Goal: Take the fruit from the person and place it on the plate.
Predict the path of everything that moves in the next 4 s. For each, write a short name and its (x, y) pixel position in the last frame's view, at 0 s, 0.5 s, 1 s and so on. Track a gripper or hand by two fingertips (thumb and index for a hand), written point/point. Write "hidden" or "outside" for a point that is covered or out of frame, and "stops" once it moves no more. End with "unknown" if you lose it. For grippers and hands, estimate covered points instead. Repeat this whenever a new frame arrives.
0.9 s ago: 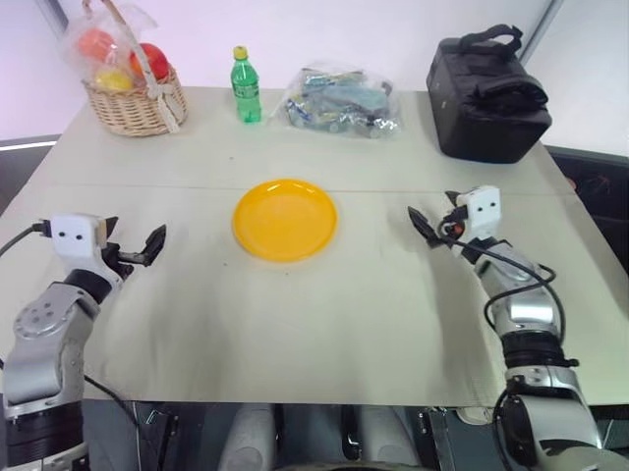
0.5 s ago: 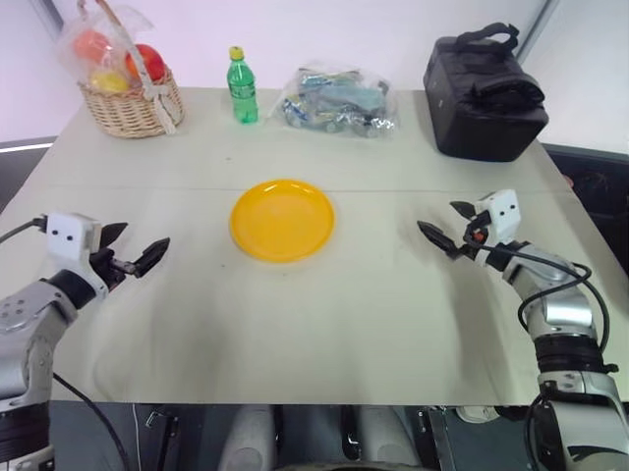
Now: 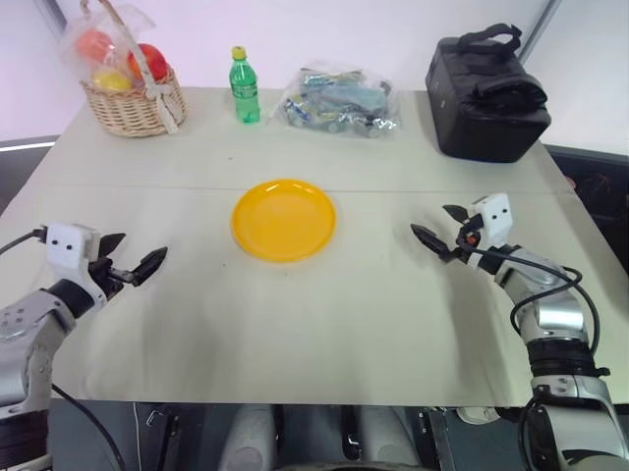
red pomegranate: hidden (627, 171) (347, 141) (228, 148) (224, 159) (222, 157) (223, 153) (218, 157) (243, 179)
left gripper: (126, 234)/(167, 246) (129, 230)/(170, 243) (131, 228)/(172, 242) (131, 221)/(173, 236) (139, 200)/(181, 218) (166, 158)/(205, 184) (187, 142)/(225, 170) (203, 146)/(240, 170) (228, 168)/(262, 191)
right gripper: (442, 205)/(411, 224) (439, 206)/(408, 224) (437, 206)/(405, 224) (431, 210)/(401, 229) (415, 202)/(393, 232) (395, 188)/(377, 225) (391, 186)/(372, 223) stops
person's hand: outside (623, 147)/(611, 175) (339, 112)/(343, 135) (218, 118)/(231, 136) (212, 129)/(227, 147) (211, 125)/(227, 145) (210, 121)/(227, 142) (226, 118)/(244, 140) (334, 119)/(339, 139)

